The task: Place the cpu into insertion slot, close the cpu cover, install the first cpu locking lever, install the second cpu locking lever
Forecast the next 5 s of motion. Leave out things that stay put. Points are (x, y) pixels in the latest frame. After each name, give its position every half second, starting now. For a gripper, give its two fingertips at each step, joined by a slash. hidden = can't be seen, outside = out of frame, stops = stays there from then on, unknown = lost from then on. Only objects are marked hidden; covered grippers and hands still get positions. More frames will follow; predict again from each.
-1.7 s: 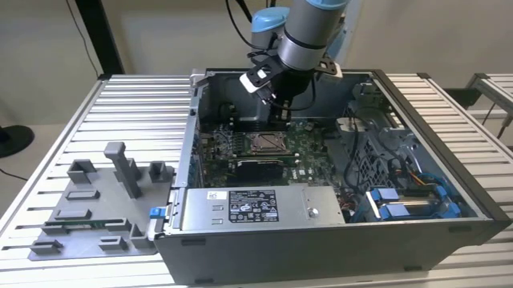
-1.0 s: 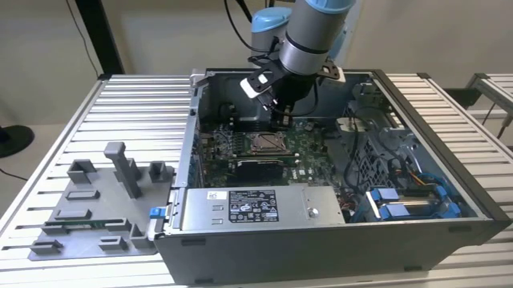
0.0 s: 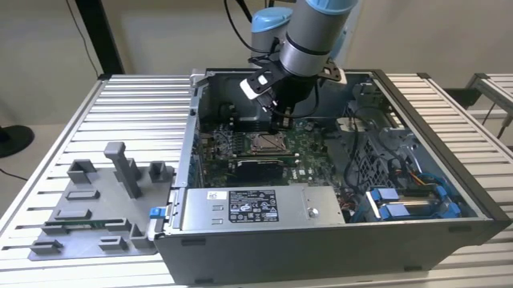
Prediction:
gripper: (273, 131)/(273, 131) (271, 134)/(271, 134) (266, 136)/(266, 136) (262, 137)/(262, 137) (259, 138)/(259, 138) (256, 140)/(256, 140) (255, 140)/(255, 140) (254, 141)/(254, 141) (253, 143)/(253, 143) (252, 144)/(252, 144) (250, 145)/(250, 145)

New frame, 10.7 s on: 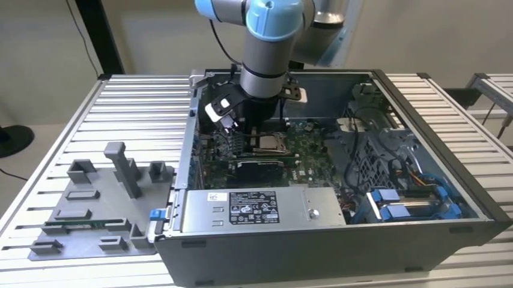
gripper: (248, 150)/(248, 150) (248, 144)/(248, 144) (248, 140)/(248, 140) (248, 134)/(248, 134) (250, 129)/(250, 129) (255, 128)/(255, 128) (257, 130)/(257, 130) (258, 132)/(258, 132) (257, 133)/(257, 133) stops

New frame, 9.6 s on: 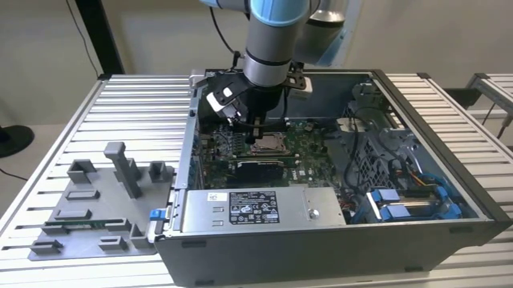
gripper: (250, 142)/(250, 142) (249, 145)/(249, 145) (247, 148)/(247, 148) (246, 149)/(246, 149) (245, 150)/(245, 150) (245, 151)/(245, 151) (245, 152)/(245, 152) (245, 152)/(245, 152) (245, 154)/(245, 154) (246, 152)/(246, 152) (246, 145)/(246, 145)

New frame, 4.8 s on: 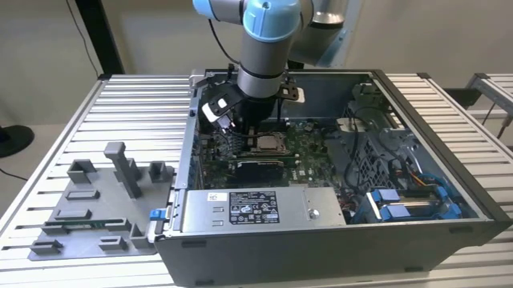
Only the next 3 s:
gripper: (246, 148)/(246, 148) (246, 141)/(246, 141) (246, 134)/(246, 134) (247, 131)/(247, 131) (251, 130)/(251, 130) stops

